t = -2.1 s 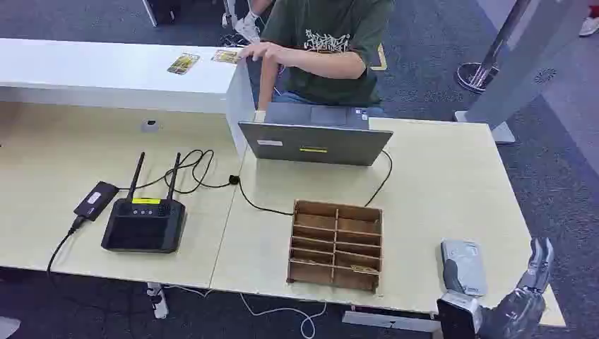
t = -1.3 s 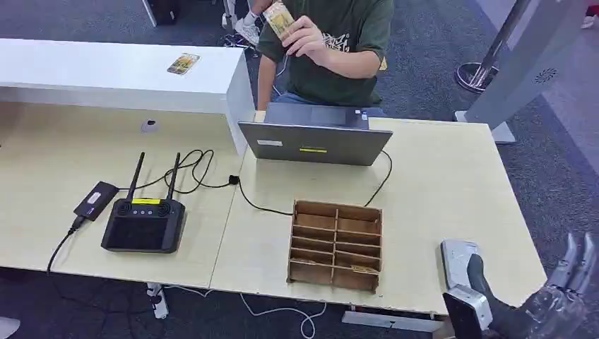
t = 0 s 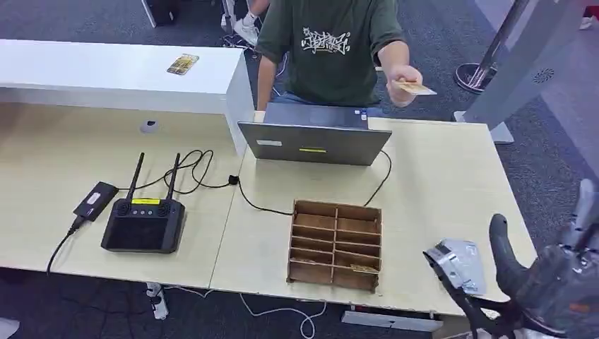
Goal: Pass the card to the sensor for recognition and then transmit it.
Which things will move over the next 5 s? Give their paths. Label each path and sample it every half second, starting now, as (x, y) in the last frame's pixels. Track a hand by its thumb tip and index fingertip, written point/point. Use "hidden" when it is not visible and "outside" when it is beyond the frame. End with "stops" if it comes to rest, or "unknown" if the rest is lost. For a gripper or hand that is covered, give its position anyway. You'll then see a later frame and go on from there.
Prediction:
yellow printed card: (415, 88) (401, 85) (387, 82) (364, 92) (357, 93) (358, 88) (359, 83) (364, 88) (369, 90) (373, 87) (391, 95)
robot hand: (498, 215)/(587, 181) (438, 165)/(490, 117) (378, 114)/(392, 53) (368, 102)/(360, 45) (363, 97)/(348, 49) (362, 93)/(350, 64) (363, 88)/(355, 78) (368, 93)/(366, 81) (378, 92)/(383, 84) (385, 87)/(396, 85) (402, 96)/(413, 96)
human hand on the right: (397, 81)/(392, 86) (389, 78)/(385, 85) (382, 76)/(378, 83) (366, 81)/(361, 85) (362, 81)/(356, 84) (363, 77)/(357, 82) (360, 72)/(354, 79) (345, 76)/(340, 84) outside outside outside

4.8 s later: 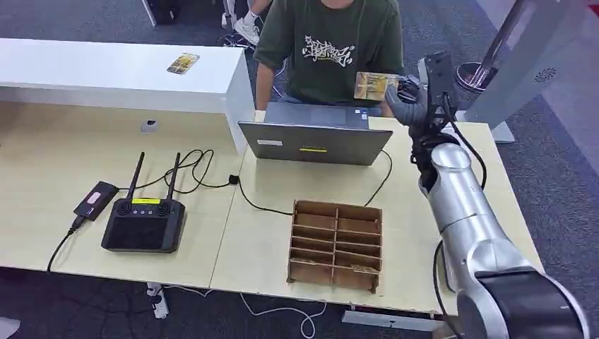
yellow printed card: (378, 86) (411, 108) (440, 138) (466, 165) (484, 189) (495, 214) (488, 244) (485, 250) (490, 246) (500, 264) (497, 270)
robot hand: (390, 87)/(402, 86) (420, 111)/(431, 110) (452, 142)/(464, 142) (478, 169)/(491, 170) (497, 193)/(509, 194) (509, 220)/(521, 220) (501, 249)/(513, 249) (498, 255)/(511, 255) (503, 251)/(515, 250) (515, 268)/(525, 267) (511, 274)/(522, 273)

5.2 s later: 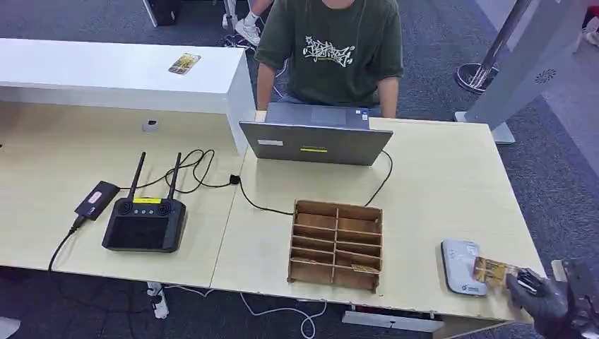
yellow printed card: (496, 273) (482, 264) (488, 264) (488, 259) (485, 220) (485, 163) (481, 157) (438, 136) (395, 96) (365, 70) (354, 67)
robot hand: (509, 276)/(520, 275) (494, 265)/(502, 259) (501, 262)/(506, 252) (501, 256)/(505, 246) (500, 221)/(506, 213) (503, 169)/(511, 163) (493, 165)/(499, 157) (450, 146)/(451, 139) (406, 105)/(410, 96) (373, 78)/(375, 66) (358, 75)/(357, 61)
human hand on the right: outside outside outside outside outside (379, 93)/(378, 101) (393, 66)/(389, 75) (419, 88)/(402, 104) (394, 88)/(377, 97) (363, 69)/(353, 78) (351, 66)/(345, 76)

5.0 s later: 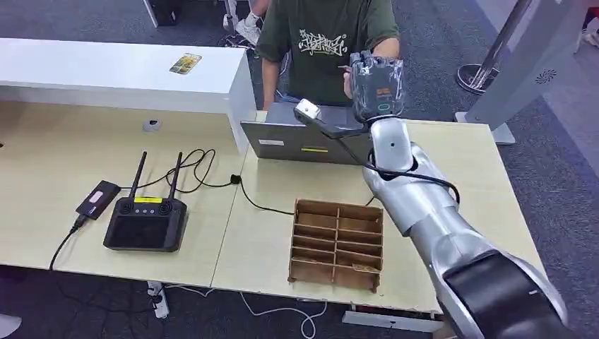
yellow printed card: (354, 67) (355, 68) (351, 68) (329, 63) (295, 60) (232, 66) (225, 65) stops
robot hand: (358, 75)/(357, 61) (357, 78)/(354, 53) (355, 81)/(352, 46) (350, 91)/(354, 39) (347, 99)/(359, 34) (356, 107)/(385, 42) (378, 130)/(429, 71) (389, 164)/(443, 112) (399, 198)/(457, 152) (414, 226)/(476, 186) (432, 250)/(498, 216)
human hand on the right: (351, 66)/(345, 76) (353, 66)/(347, 77) (350, 66)/(345, 77) (332, 62)/(327, 70) (304, 60)/(300, 66) (245, 62)/(246, 67) (240, 65)/(239, 57) outside outside outside outside

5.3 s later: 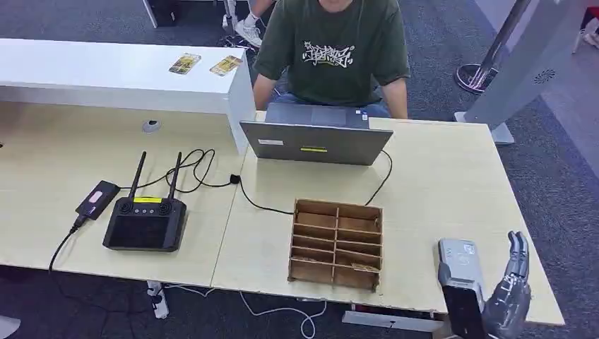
robot hand: (443, 265)/(512, 233) (437, 277)/(501, 242) (428, 288)/(480, 248) (415, 299)/(446, 251) (388, 305)/(410, 253) (366, 302)/(381, 249) (353, 294)/(358, 242) (352, 291)/(352, 239) (359, 290)/(358, 237) stops

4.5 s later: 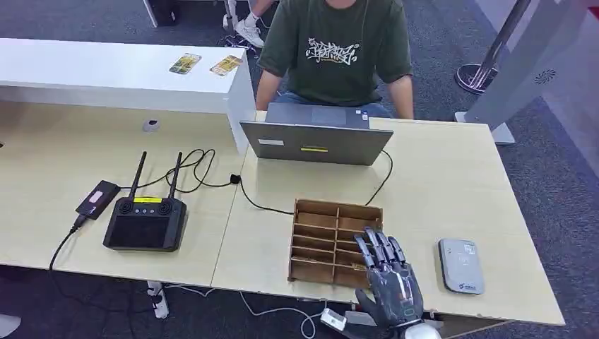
yellow printed card: (365, 269) (365, 269) (365, 269) (365, 269) (367, 271) (370, 267) (369, 261) (386, 249) (458, 247) (482, 238) (439, 175)
robot hand: (358, 290)/(358, 236) (363, 290)/(362, 236) (365, 291)/(364, 236) (365, 291)/(364, 243) (367, 281)/(366, 260) (366, 273)/(365, 262) (367, 265)/(370, 256) (390, 251)/(396, 242) (470, 253)/(478, 245) (494, 246)/(505, 239) (447, 181)/(456, 172)
human hand on the right: outside outside outside outside outside outside outside outside (405, 97)/(402, 105) (396, 73)/(393, 80) (386, 69)/(378, 84)

